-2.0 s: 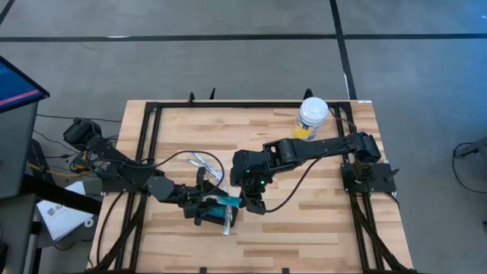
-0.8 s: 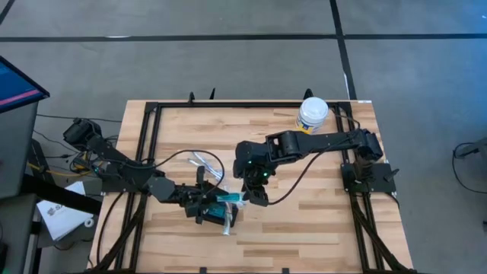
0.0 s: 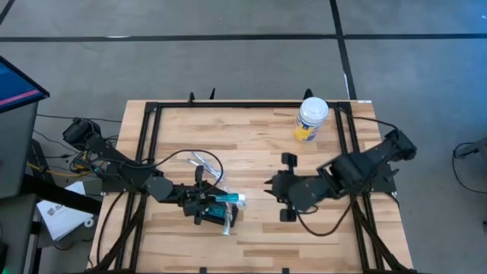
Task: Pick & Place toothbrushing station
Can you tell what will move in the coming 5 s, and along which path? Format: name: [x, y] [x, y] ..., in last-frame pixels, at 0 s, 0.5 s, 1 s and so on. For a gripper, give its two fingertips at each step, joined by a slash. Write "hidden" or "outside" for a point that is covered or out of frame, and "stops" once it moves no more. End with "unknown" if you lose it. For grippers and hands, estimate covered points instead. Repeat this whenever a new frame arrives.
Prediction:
robot's right gripper: [264, 190]/[265, 184] [266, 185]/[266, 180] [259, 166]/[261, 162] [250, 182]/[250, 177] [252, 187]/[253, 177] [250, 192]/[251, 178] [242, 196]/[242, 183] [231, 197]/[232, 185] [232, 198]/[232, 187] stops

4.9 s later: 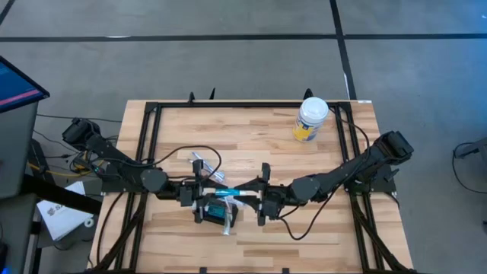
teal toothpaste tube: [231, 193] [231, 193] [231, 193] [229, 191] [232, 192] [231, 198] [227, 206] [223, 209] [222, 209] stops
robot's left gripper: [228, 188]/[228, 193] [228, 188]/[228, 193] [228, 187]/[228, 194] [219, 183]/[220, 191] [213, 173]/[214, 181] [211, 162]/[213, 168] [209, 160]/[211, 164] [207, 175]/[207, 177] [206, 179]/[206, 180] stops
robot's right gripper: [234, 197]/[234, 189] [234, 196]/[234, 191] [233, 195]/[234, 190] [232, 195]/[231, 189] [235, 194]/[234, 189] [237, 200]/[236, 195] [229, 208]/[227, 203] [225, 210]/[224, 206] stops

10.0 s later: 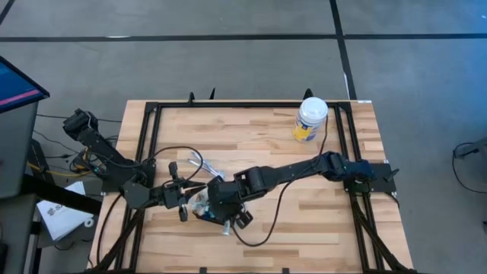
robot's right gripper: [221, 211]/[219, 207] [224, 210]/[221, 207] [224, 212]/[221, 209] [224, 212]/[221, 209] [224, 213]/[220, 209] [224, 213]/[220, 209] [223, 213]/[219, 209] [223, 213]/[219, 208] [222, 211]/[220, 209] [219, 209]/[218, 207] [240, 204]/[239, 201]

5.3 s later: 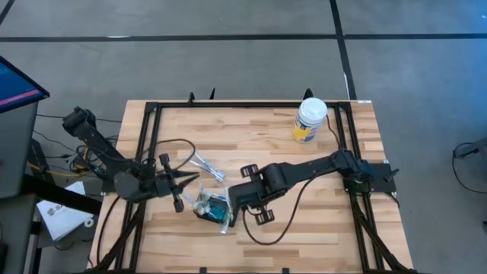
robot's left gripper: [199, 172]/[200, 174] [189, 140]/[189, 141] [200, 139]/[200, 139] [203, 148]/[203, 149] [202, 149]/[202, 151] [197, 149]/[197, 153] [197, 151]/[197, 151] [198, 149]/[198, 149] [199, 152]/[199, 157] [198, 154]/[197, 161] [197, 154]/[197, 154]
robot's right gripper: [250, 197]/[250, 195] [255, 185]/[255, 183] [257, 174]/[257, 171] [259, 179]/[258, 176] [257, 181]/[257, 178] [255, 181]/[255, 178] [254, 181]/[254, 178] stops

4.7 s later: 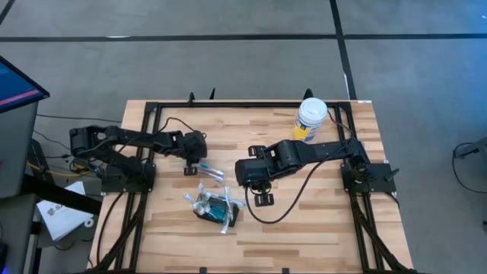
wrapped blue toothbrush: [205, 167] [205, 167] [205, 167] [205, 167] [205, 165] [206, 158] [206, 147] [200, 141] stops
robot's left gripper: [198, 156]/[198, 157] [197, 154]/[197, 154] [199, 156]/[199, 157] [199, 159]/[198, 166] [199, 160]/[199, 162] [200, 159]/[200, 160] [202, 147]/[202, 148] [200, 141]/[200, 141] [199, 146]/[199, 146] stops
robot's right gripper: [251, 181]/[251, 178] [251, 181]/[250, 178] [250, 181]/[250, 178] [248, 182]/[248, 179] [248, 182]/[248, 179] [248, 181]/[248, 178] [244, 180]/[244, 177] [226, 179]/[226, 176] [210, 160]/[210, 157] [208, 146]/[208, 143] [205, 168]/[205, 166]

